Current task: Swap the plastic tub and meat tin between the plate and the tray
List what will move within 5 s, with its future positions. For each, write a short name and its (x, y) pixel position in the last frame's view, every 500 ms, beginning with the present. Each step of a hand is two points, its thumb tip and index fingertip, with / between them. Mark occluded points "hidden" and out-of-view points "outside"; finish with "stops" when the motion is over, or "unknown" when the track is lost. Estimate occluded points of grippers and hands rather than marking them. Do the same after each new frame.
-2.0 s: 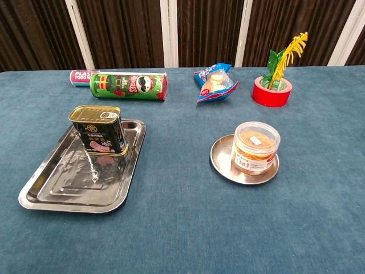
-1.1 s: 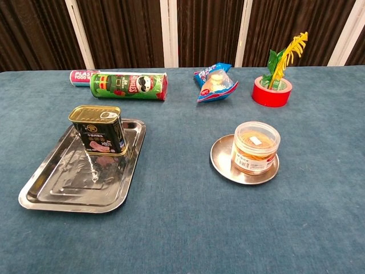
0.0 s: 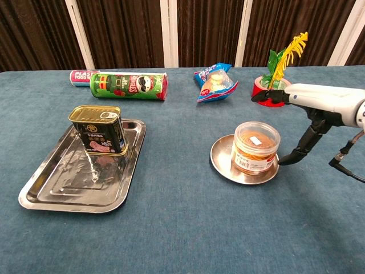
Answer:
clear plastic tub with orange contents: (255, 148) (255, 148) (253, 145) (247, 139) (212, 130) (177, 129) (175, 136) stops
left robot hand: outside outside outside outside outside outside outside outside outside (54, 122)/(79, 75) (80, 138)/(102, 99)
right robot hand: (279, 163)/(252, 99) (279, 167)/(254, 107) (263, 163)/(241, 110) (249, 154)/(232, 111) (210, 146)/(195, 106) (173, 144)/(160, 104) (181, 139)/(164, 91) (194, 127)/(176, 67) outside outside outside

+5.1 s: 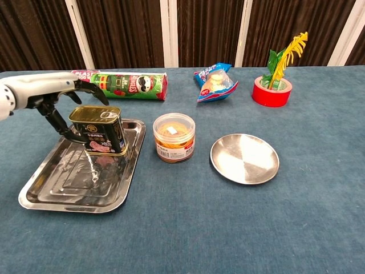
black meat tin with gold lid: (100, 130) (100, 131) (102, 126) (124, 110) (160, 131) (171, 157) (170, 168) stops
left robot hand: (87, 142)/(108, 104) (93, 134)/(110, 112) (95, 126)/(109, 105) (115, 109)/(130, 86) (155, 132)/(167, 105) (167, 161)/(178, 132) (163, 179)/(178, 144) (160, 143)/(177, 101) (164, 117)/(175, 74) (173, 134)/(180, 96) (175, 144)/(185, 112)

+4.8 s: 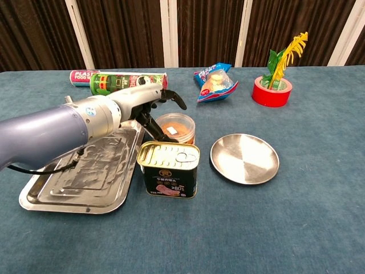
clear plastic tub with orange contents: (175, 138) (173, 139) (156, 121) (103, 113) (95, 140) (87, 155) (85, 158) stops
left robot hand: (178, 142)/(185, 109) (171, 148)/(185, 115) (158, 130)/(167, 97) (100, 122)/(116, 87) (88, 147)/(108, 111) (76, 163)/(103, 118) outside outside outside outside outside
right robot hand: outside outside outside outside outside outside outside (295, 169)/(254, 93) (246, 181)/(218, 106) (206, 190)/(192, 119) (186, 190)/(180, 139)

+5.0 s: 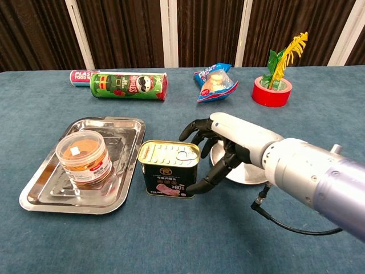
black meat tin with gold lid: (169, 168) (169, 168) (171, 165) (171, 158) (193, 126) (226, 127) (242, 135) (250, 145) stops
right robot hand: (186, 190)/(180, 139) (177, 187)/(179, 145) (172, 176)/(179, 142) (169, 165)/(179, 134) (192, 132)/(202, 100) (226, 132)/(234, 102) (241, 140)/(248, 111) (250, 152)/(246, 121) (278, 147)/(270, 87) outside outside

